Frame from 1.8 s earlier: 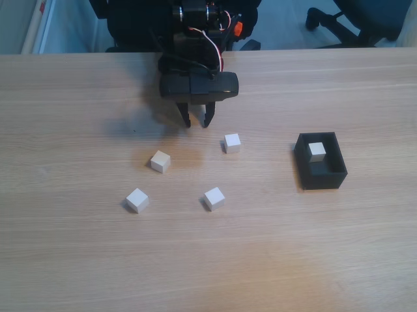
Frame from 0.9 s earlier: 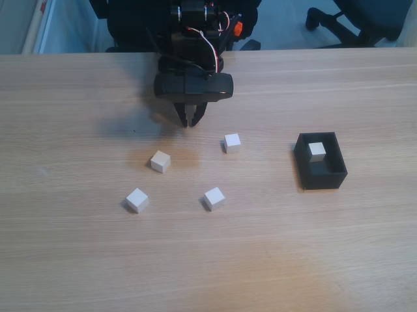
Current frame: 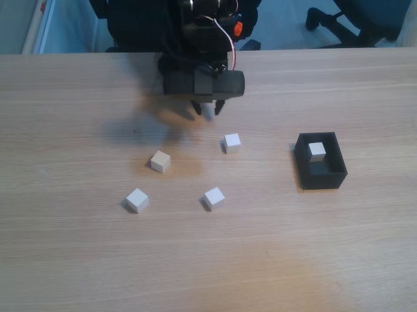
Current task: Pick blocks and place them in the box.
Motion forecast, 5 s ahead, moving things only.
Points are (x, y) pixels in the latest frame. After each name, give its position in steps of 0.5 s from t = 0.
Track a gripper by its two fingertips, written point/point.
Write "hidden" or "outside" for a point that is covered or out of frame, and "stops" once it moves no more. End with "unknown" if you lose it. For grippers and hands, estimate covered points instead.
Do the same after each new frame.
white cube: (232, 143) (232, 143) (232, 143) (232, 143) (232, 142) (259, 141) (306, 139) (316, 155) (314, 163) stops
gripper: (204, 117)/(214, 117) (213, 130)/(239, 129) (225, 140)/(251, 137) (225, 149)/(248, 146) (224, 152)/(231, 151) (270, 137)/(277, 136) (312, 148)/(320, 145) (328, 145)/(342, 140) (240, 160)/(249, 160) (209, 182)/(226, 180) (199, 187)/(217, 184)

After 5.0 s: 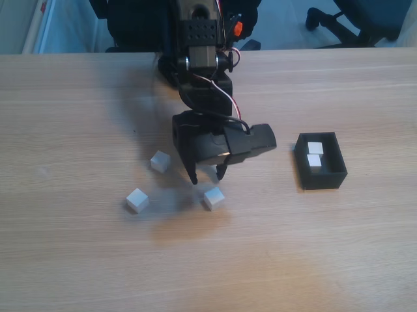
white cube: (214, 199) (214, 199) (214, 199) (248, 169) (289, 140) (318, 155) (323, 170) (326, 171) stops
gripper: (199, 187)/(217, 184) (199, 199)/(217, 195) (206, 210)/(222, 206) (223, 195)/(230, 194) (287, 148)/(295, 147) (315, 162)/(324, 161) (319, 158)/(339, 155) (263, 161)/(263, 161) (180, 150)/(180, 150) (153, 151)/(173, 157) (155, 156)/(176, 163)

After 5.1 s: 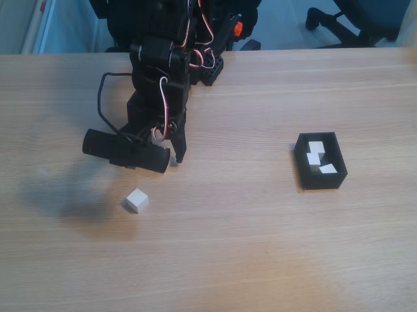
white cube: hidden hidden (213, 147) (272, 133) (319, 128) (327, 148) (325, 157) stops
gripper: (155, 158)/(176, 165) (155, 162)/(161, 164) (214, 144)/(221, 145) (271, 143)/(279, 142) (323, 133)/(331, 131) (328, 133)/(343, 129) (261, 144)/(261, 144) (182, 154)/(182, 154) (135, 178)/(147, 184) (128, 191)/(147, 201) (134, 199)/(152, 208)

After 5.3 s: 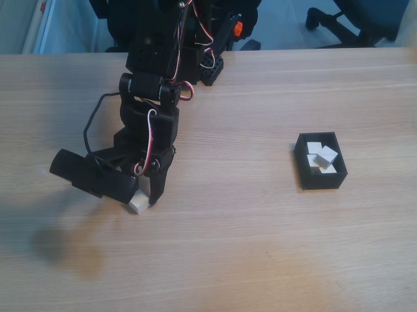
white cube: (325, 157) (325, 157) (325, 157) (325, 157) (325, 157) (325, 157) (325, 157) (330, 162) (333, 164) stops
white cube: (139, 202) (139, 209) (139, 215) (139, 215) (166, 196) (261, 128) (301, 112) (315, 137) (319, 151) stops
gripper: (140, 201)/(149, 206) (141, 208)/(148, 211) (138, 218)/(156, 226) (132, 223)/(142, 227) (156, 211)/(164, 213) (260, 137)/(268, 136) (297, 120)/(305, 119) (315, 128)/(328, 126) (303, 133)/(304, 132) (224, 138)/(224, 138) (198, 137)/(198, 137)

